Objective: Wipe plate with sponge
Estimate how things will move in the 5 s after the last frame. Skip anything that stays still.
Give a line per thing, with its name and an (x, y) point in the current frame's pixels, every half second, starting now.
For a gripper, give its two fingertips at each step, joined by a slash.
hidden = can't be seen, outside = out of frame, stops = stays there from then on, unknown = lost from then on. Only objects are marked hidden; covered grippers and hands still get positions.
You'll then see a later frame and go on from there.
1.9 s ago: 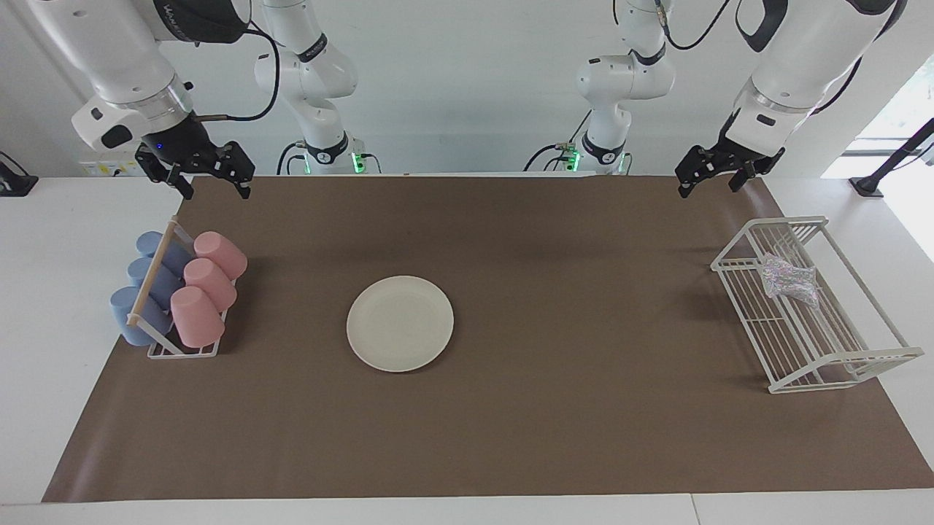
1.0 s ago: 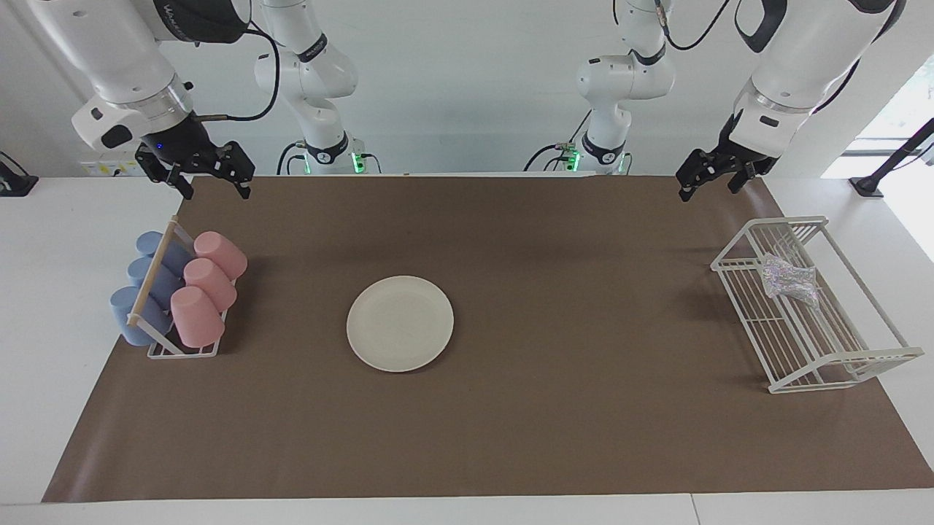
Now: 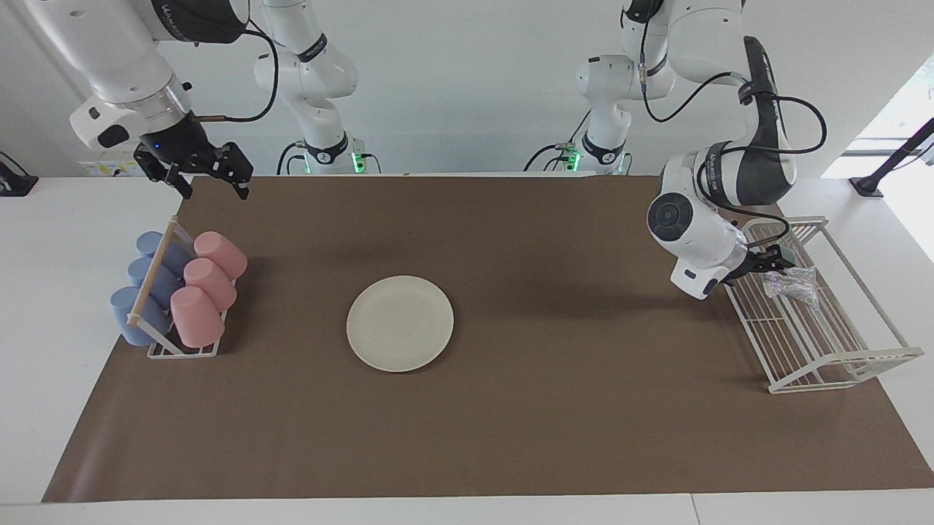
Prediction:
silvery mesh sponge: (788, 280) (789, 282) (794, 281) (785, 272) (725, 249) (642, 229) (560, 210) (510, 183) (502, 174) stops
robot's left gripper: (735, 281)/(784, 270) (744, 277)/(790, 266) (765, 272)/(776, 269) (775, 269)/(777, 269) (717, 231)/(719, 231) (649, 213)/(650, 213) (577, 194)/(577, 194) (526, 165)/(526, 166) (521, 157)/(521, 159) stops
robot's right gripper: (191, 195)/(243, 196) (185, 190)/(233, 199) (194, 183)/(231, 204) (216, 173)/(244, 202) (227, 165)/(256, 194) (272, 159)/(286, 195) (346, 142)/(354, 179) (436, 130)/(439, 164) (468, 145)/(473, 175) (477, 138)/(482, 166) (491, 171)/(496, 200)

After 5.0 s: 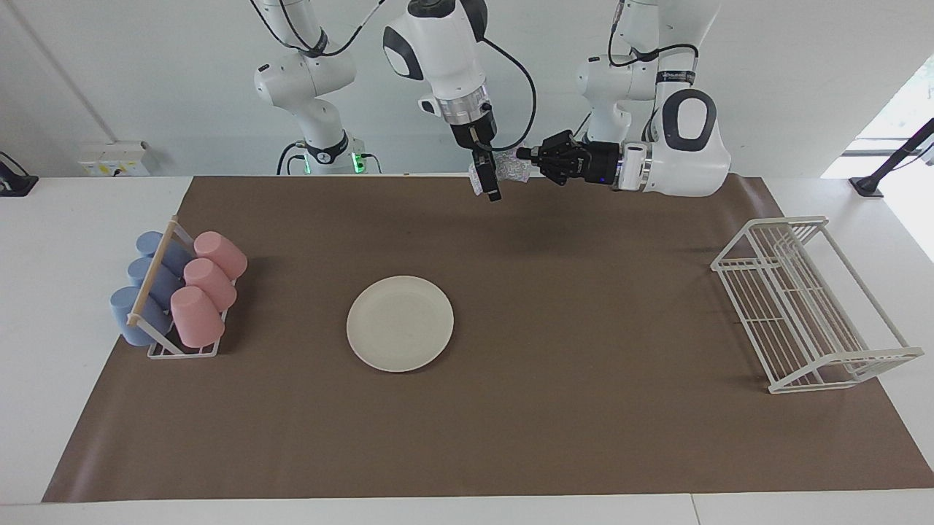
silvery mesh sponge: (501, 169) (501, 166) (501, 165) (501, 163) (496, 166) (459, 203) (429, 270) (415, 290) (392, 306) (387, 309) (418, 302)
robot's left gripper: (520, 154)/(520, 155) (520, 154)/(520, 155) (520, 154)/(520, 155) (520, 153)/(520, 155) (523, 148)/(525, 163) (548, 160)/(560, 186) (593, 199)/(619, 215) (609, 210)/(641, 221) stops
robot's right gripper: (491, 171)/(496, 200) (484, 155)/(490, 184) (487, 164)/(490, 181) (490, 171)/(491, 174) (490, 171)/(490, 174) (446, 216)/(448, 219) (416, 281)/(417, 284) (404, 303)/(406, 306) (381, 317)/(383, 319) (378, 319)/(380, 321) (416, 310)/(417, 312)

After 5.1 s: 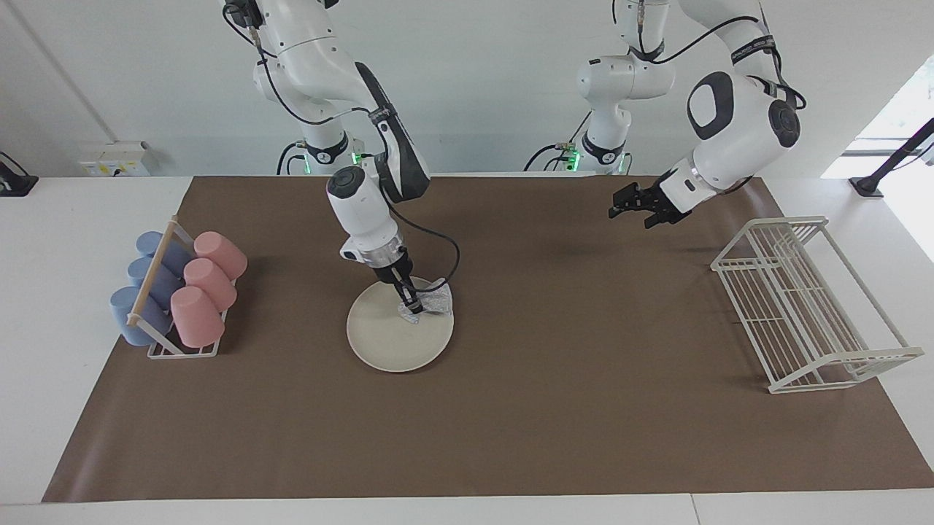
silvery mesh sponge: (426, 300) (396, 313) (397, 312) (416, 303) (398, 311) (402, 307) (400, 256) (419, 168) (466, 137) (477, 142) (477, 143)
robot's left gripper: (612, 215)/(645, 225) (613, 216)/(646, 225) (613, 216)/(646, 225) (613, 216)/(646, 225) (613, 216)/(646, 225) (613, 218)/(646, 226) (611, 219)/(643, 226) (588, 215)/(606, 219) (574, 197)/(578, 201) (547, 170)/(550, 174) (501, 145)/(510, 152)
robot's right gripper: (416, 310)/(417, 313) (385, 323)/(386, 326) (390, 322)/(391, 324) (420, 310)/(421, 313) (381, 325)/(383, 328) (390, 320)/(392, 322) (392, 276)/(394, 279) (399, 172)/(400, 175) (458, 141)/(459, 144) (466, 151)/(467, 154) (465, 152)/(466, 155)

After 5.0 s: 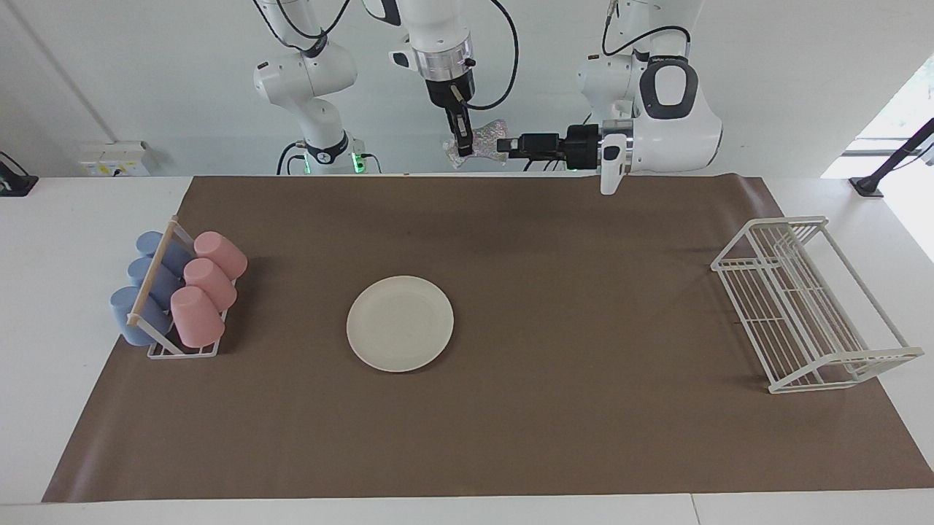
silvery mesh sponge: (477, 143) (476, 143) (476, 143) (484, 149) (523, 191) (576, 228) (640, 241) (723, 247) (790, 260) (808, 277) (801, 282)
robot's left gripper: (501, 145)/(510, 152) (491, 143)/(500, 148) (489, 141)/(490, 142) (494, 141)/(495, 141) (535, 188)/(536, 188) (592, 226)/(593, 226) (637, 239)/(638, 239) (721, 233)/(723, 232) (790, 242)/(793, 240) (809, 269)/(812, 268) (792, 276)/(795, 275)
robot's right gripper: (465, 152)/(466, 155) (465, 152)/(466, 155) (464, 152)/(466, 155) (449, 146)/(459, 162) (357, 157)/(393, 177) (263, 182)/(308, 190) (241, 194)/(289, 196) (224, 206)/(275, 207) (212, 205)/(263, 206) (208, 198)/(258, 199) (206, 198)/(257, 199)

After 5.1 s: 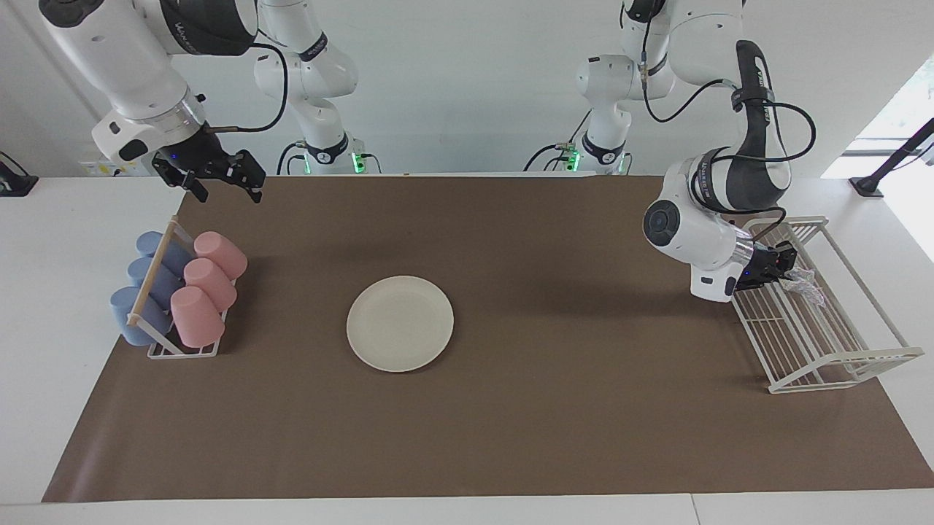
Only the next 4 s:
robot's left gripper: (786, 278)/(788, 277) (759, 292)/(792, 272) (745, 296)/(787, 268) (737, 285)/(776, 254) (717, 265)/(752, 238) (702, 221)/(743, 204) (688, 194)/(730, 181) (674, 170)/(720, 166) (670, 178)/(717, 175)

